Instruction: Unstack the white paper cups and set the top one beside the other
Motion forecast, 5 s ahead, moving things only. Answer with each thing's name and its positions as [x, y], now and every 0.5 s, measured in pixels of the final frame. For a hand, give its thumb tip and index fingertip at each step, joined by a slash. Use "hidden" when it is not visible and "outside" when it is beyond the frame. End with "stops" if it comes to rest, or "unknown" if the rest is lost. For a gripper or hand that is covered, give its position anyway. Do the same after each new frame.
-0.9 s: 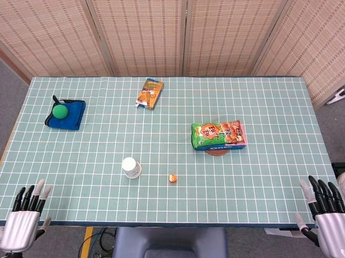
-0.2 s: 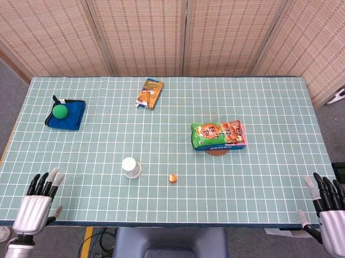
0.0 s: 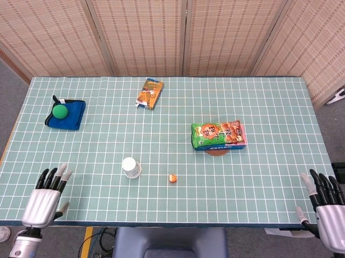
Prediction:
white paper cup: [131, 167] [131, 167] [131, 167] [131, 167] [131, 167] [131, 167] [131, 168] [132, 168] [133, 168] [132, 166] [124, 163]
left robot hand: [68, 203]/[71, 171] [93, 186]/[101, 157] [117, 181]/[126, 155] [128, 177]/[137, 154] [127, 175]/[136, 153] [125, 174]/[133, 154] [124, 173]/[131, 155] [125, 173]/[132, 156] [127, 174]/[134, 157] [126, 172]/[133, 154] [117, 170]/[124, 152]
right robot hand: [298, 207]/[302, 174] [305, 201]/[314, 166] [312, 201]/[322, 165] [316, 200]/[327, 164] stops

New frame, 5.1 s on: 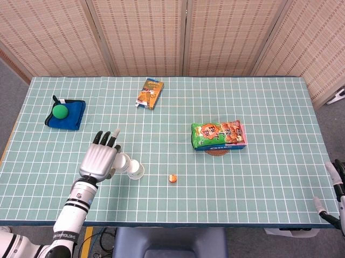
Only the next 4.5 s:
white paper cup: [121, 162] [112, 164] [106, 165] [103, 165] stops
left robot hand: [114, 170]/[120, 151] [104, 171]/[110, 152] [99, 172]/[103, 154] [95, 172]/[100, 154] [95, 172]/[99, 155] [97, 173]/[101, 154] [91, 177]/[94, 153] [69, 189]/[70, 156] [39, 202]/[34, 170] [33, 206]/[27, 174]
right robot hand: [315, 197]/[327, 163] [312, 198]/[323, 164] [311, 199]/[321, 165] [311, 199]/[321, 165] [311, 199]/[320, 165] [311, 199]/[321, 165] [310, 199]/[319, 165] [306, 202]/[314, 167] [301, 202]/[308, 168] [297, 202]/[303, 168]

